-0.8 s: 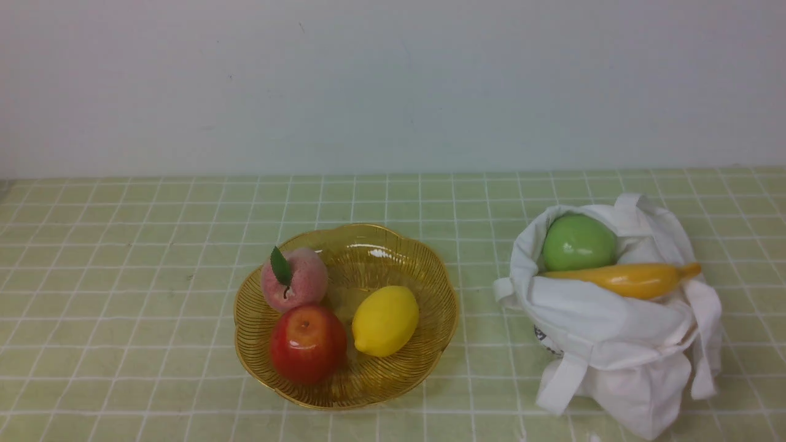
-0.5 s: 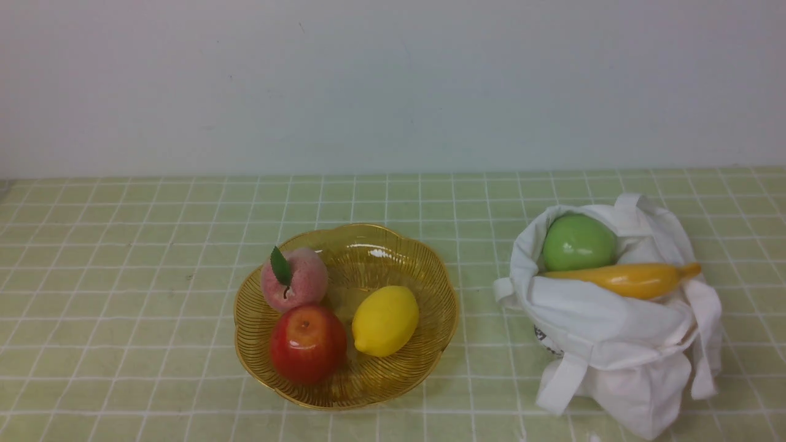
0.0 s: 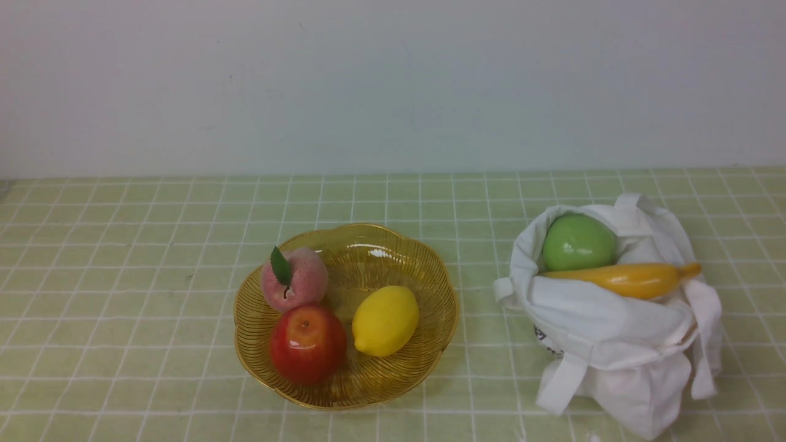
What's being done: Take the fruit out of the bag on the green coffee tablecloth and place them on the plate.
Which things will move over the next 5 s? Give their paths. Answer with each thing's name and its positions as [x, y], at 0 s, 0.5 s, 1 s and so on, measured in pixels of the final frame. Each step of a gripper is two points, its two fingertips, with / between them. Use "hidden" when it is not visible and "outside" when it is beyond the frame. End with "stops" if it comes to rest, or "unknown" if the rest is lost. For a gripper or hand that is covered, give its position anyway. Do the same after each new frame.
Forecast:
yellow banana: [624, 280] [624, 280] [624, 280] [624, 280] [624, 280] [620, 276] [623, 272] [632, 271] [648, 246] [607, 206] [411, 259]
green apple: [580, 247] [580, 247] [580, 247] [580, 247] [580, 247] [580, 247] [585, 244] [595, 241] [599, 239] stops
robot's right gripper: outside outside outside outside [712, 247]/[717, 240] [666, 297]/[690, 255] [648, 291]/[666, 247] [625, 292]/[633, 251] [664, 264]/[673, 228] [642, 230]/[666, 196] [425, 276]/[453, 258]

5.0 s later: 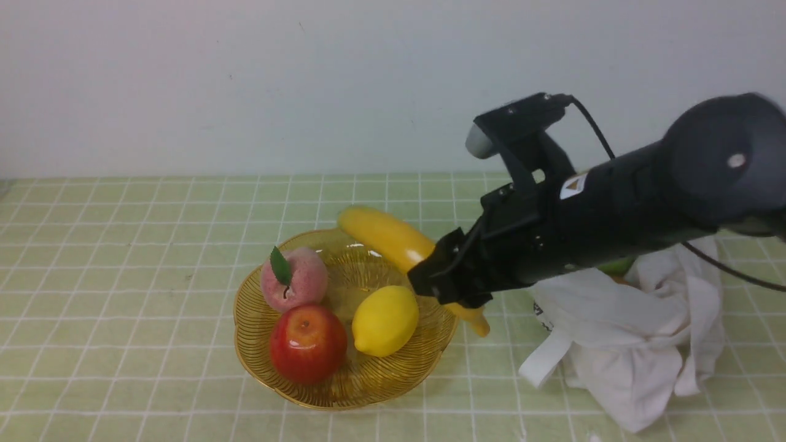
yellow banana: [411, 259] [407, 259] [402, 270] [393, 295] stops
yellow lemon: [386, 320] [386, 320] [382, 322] [372, 325] stops
robot's right gripper: [425, 276]/[453, 258] [406, 254]/[434, 242] [396, 274]/[425, 262] [395, 274]/[434, 251] [686, 89]/[688, 88] outside outside outside outside outside outside

